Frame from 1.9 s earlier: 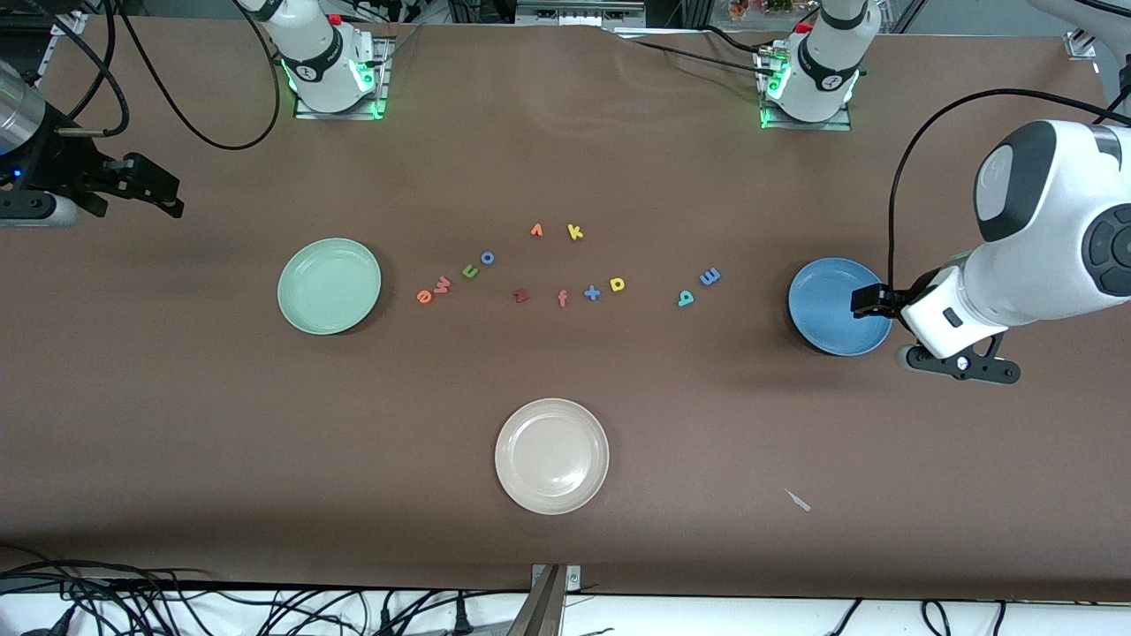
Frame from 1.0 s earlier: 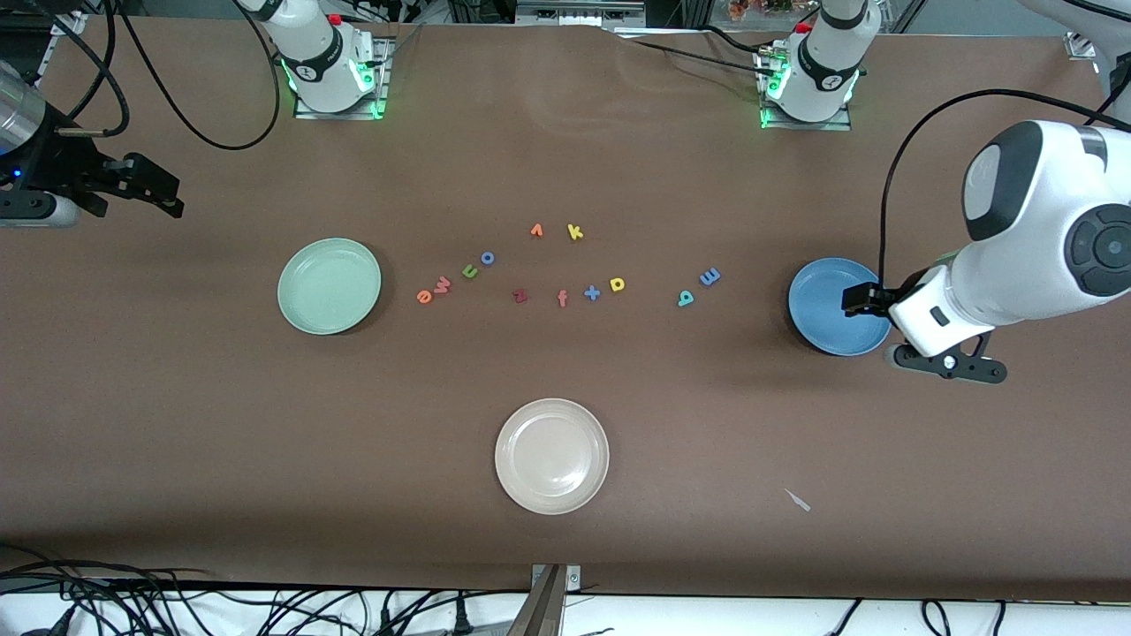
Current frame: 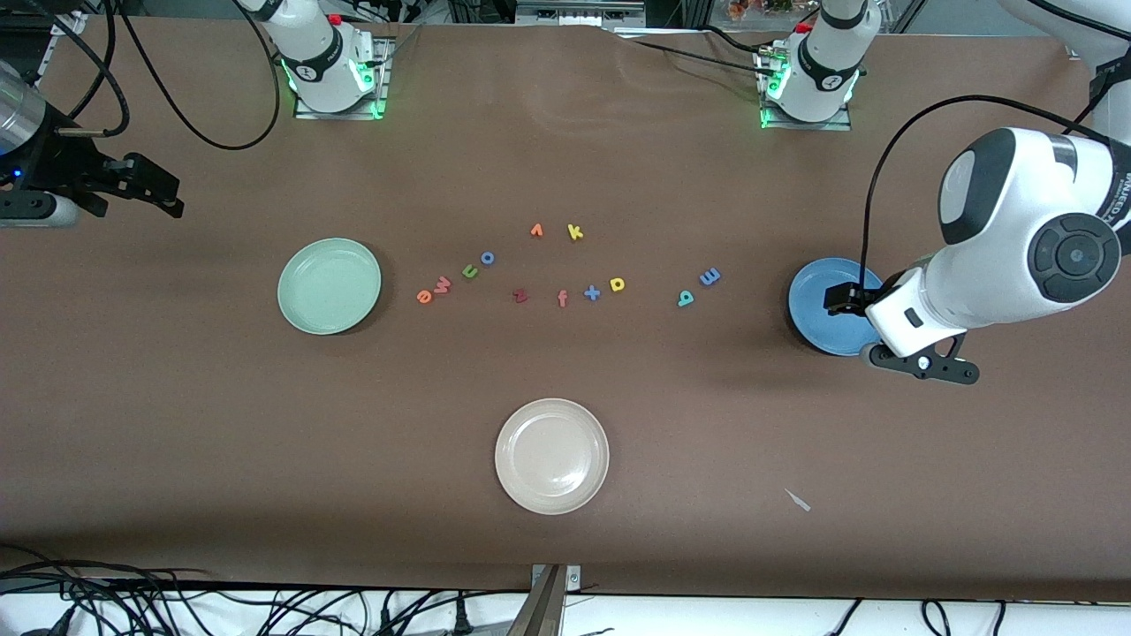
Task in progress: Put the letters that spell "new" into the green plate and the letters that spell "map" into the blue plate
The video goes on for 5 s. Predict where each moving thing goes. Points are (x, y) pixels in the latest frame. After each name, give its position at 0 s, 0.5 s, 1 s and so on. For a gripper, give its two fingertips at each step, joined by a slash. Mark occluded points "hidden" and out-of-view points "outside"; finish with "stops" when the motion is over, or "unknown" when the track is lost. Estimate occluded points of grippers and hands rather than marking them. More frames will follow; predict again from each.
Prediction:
robot's left gripper: (833, 308)/(893, 320) (862, 308)/(922, 322) (907, 296)/(972, 310) (917, 289)/(984, 302) stops
robot's right gripper: (107, 210)/(177, 211) (107, 210)/(177, 211) (107, 210)/(177, 211) (108, 210)/(177, 211) (108, 210)/(177, 211) (108, 210)/(177, 211) (108, 210)/(177, 211) (108, 210)/(177, 211) (110, 206)/(180, 207) (134, 198)/(199, 211) (256, 225)/(308, 247)

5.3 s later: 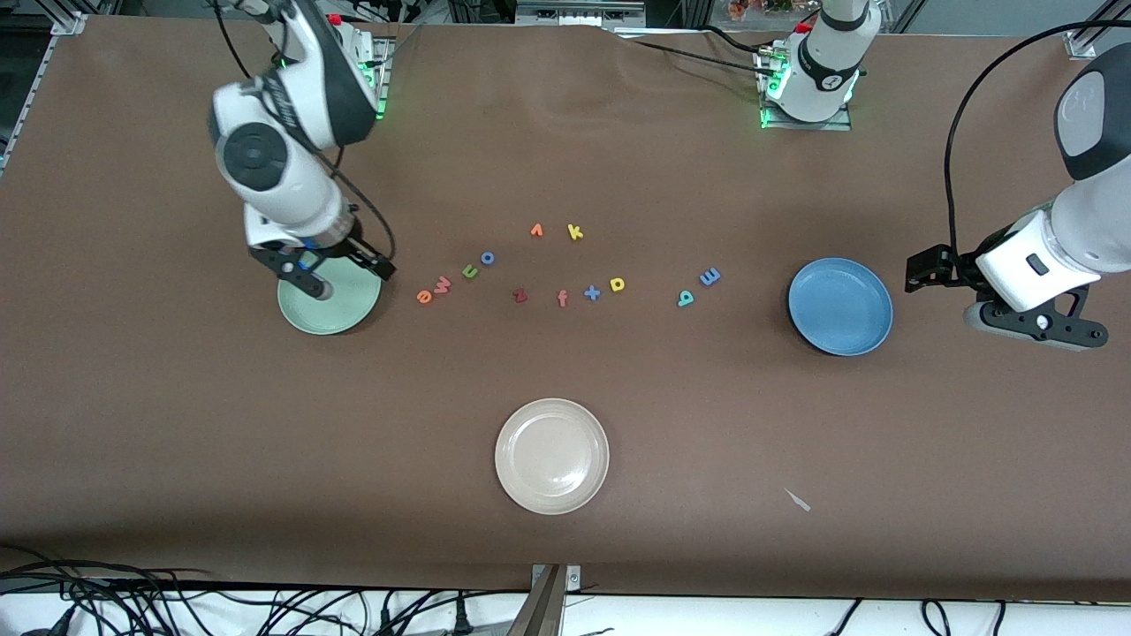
orange letter e: (424, 295) hidden (424, 295) hidden hidden hidden hidden (320, 291) stops
robot's left gripper: (910, 285)/(975, 299) (896, 285)/(961, 300) (849, 286)/(910, 300) (793, 290)/(850, 298) (761, 288)/(814, 293) (737, 289)/(787, 292) (711, 281)/(754, 287) (702, 275)/(743, 287) (696, 271)/(732, 283) (696, 270)/(728, 280) (703, 273)/(720, 278)
robot's right gripper: (345, 247)/(385, 276) (398, 279)/(424, 306) (419, 287)/(437, 308) (414, 292)/(428, 309) (414, 301)/(422, 310) (327, 303)/(339, 312) (306, 289)/(320, 299) (321, 273)/(359, 299) (397, 270)/(438, 291) (422, 282)/(448, 294) (432, 287)/(450, 295)

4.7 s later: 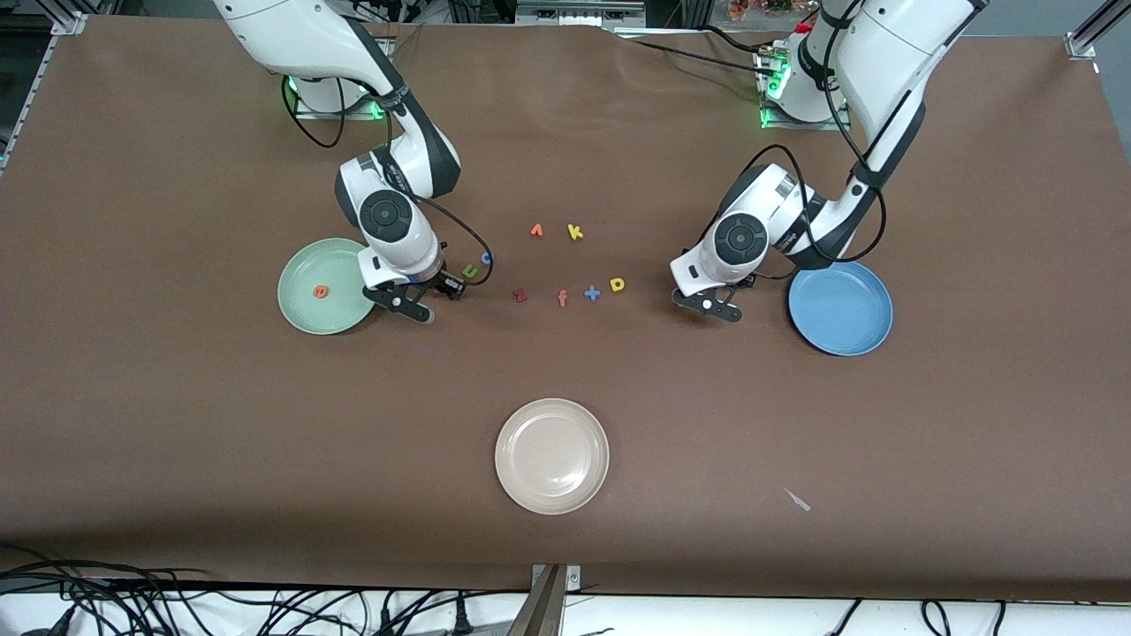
robot's left gripper: (698, 271)/(724, 280) (705, 273)/(718, 278) (739, 278)/(753, 282) (836, 290)/(850, 295) (849, 309)/(863, 313) (857, 309)/(881, 317) (775, 307)/(822, 319) (683, 289)/(729, 296) (666, 294)/(706, 300) (665, 292)/(696, 297) (668, 292)/(694, 296)
robot's right gripper: (426, 284)/(451, 296) (435, 290)/(447, 295) (349, 286)/(362, 289) (314, 266)/(327, 269) (312, 255)/(337, 259) (384, 245)/(427, 261) (449, 261)/(477, 283) (465, 269)/(480, 281) (446, 276)/(456, 283) (352, 287)/(364, 291) (325, 280)/(356, 289)

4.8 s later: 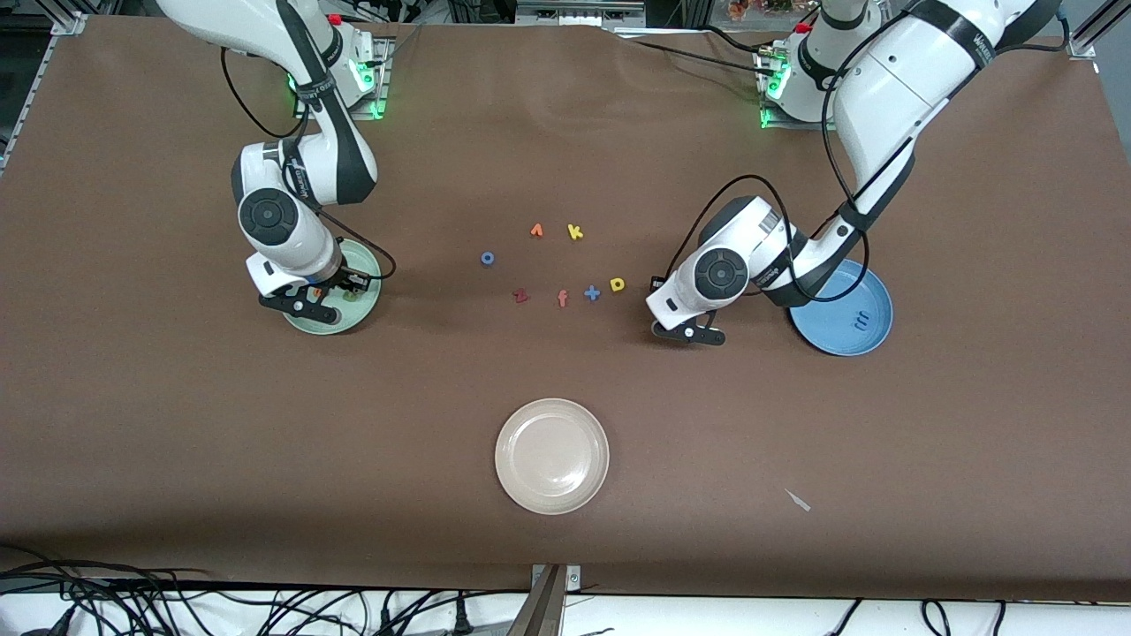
robot's left gripper: (667, 291)/(695, 296) (671, 293)/(691, 296) (674, 293)/(688, 295) (721, 290)/(735, 292) (808, 288)/(822, 292) (832, 290)/(851, 296) (794, 290)/(840, 305) (689, 275)/(738, 272) (622, 286)/(661, 264) (605, 287)/(635, 269) (606, 283)/(635, 271)
robot's right gripper: (334, 285)/(352, 291) (303, 269)/(354, 281) (203, 248)/(267, 250) (156, 239)/(221, 243) (145, 206)/(216, 208) (113, 216)/(183, 218) (82, 205)/(151, 209) (94, 205)/(162, 207) (99, 207)/(167, 210) stops

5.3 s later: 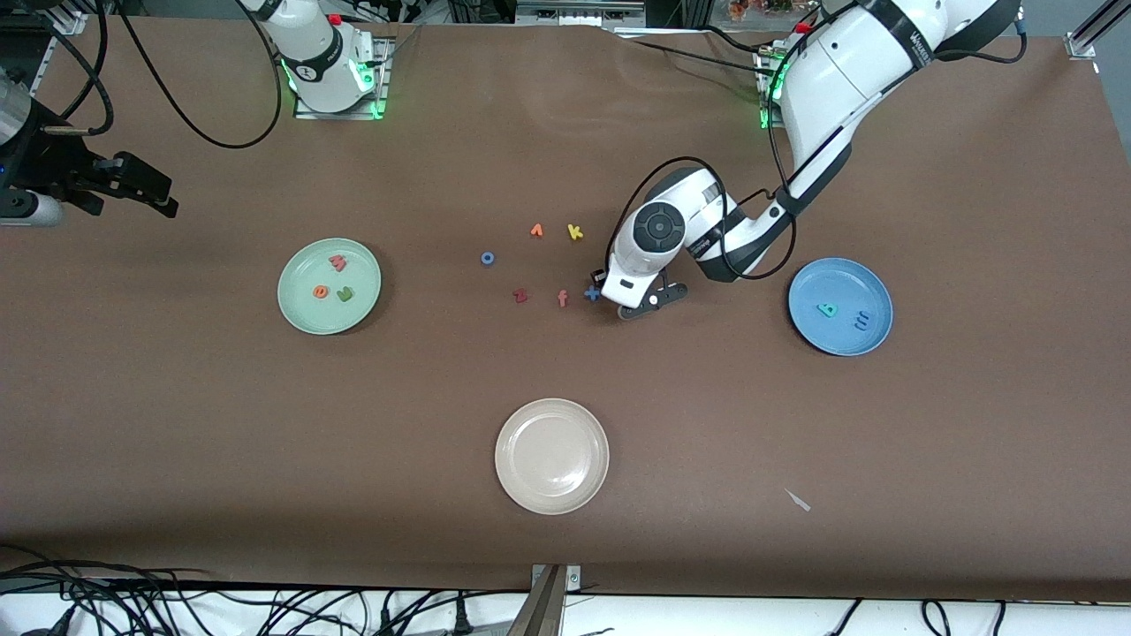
robot's left gripper: (608, 281)/(630, 272) (612, 279)/(624, 275) (628, 279)/(639, 275) (677, 265)/(690, 263) (796, 286)/(810, 285) (842, 291)/(856, 293) (852, 289)/(868, 291) (863, 304)/(915, 309) (875, 304)/(937, 310) (891, 311)/(955, 318) (869, 306)/(934, 310)

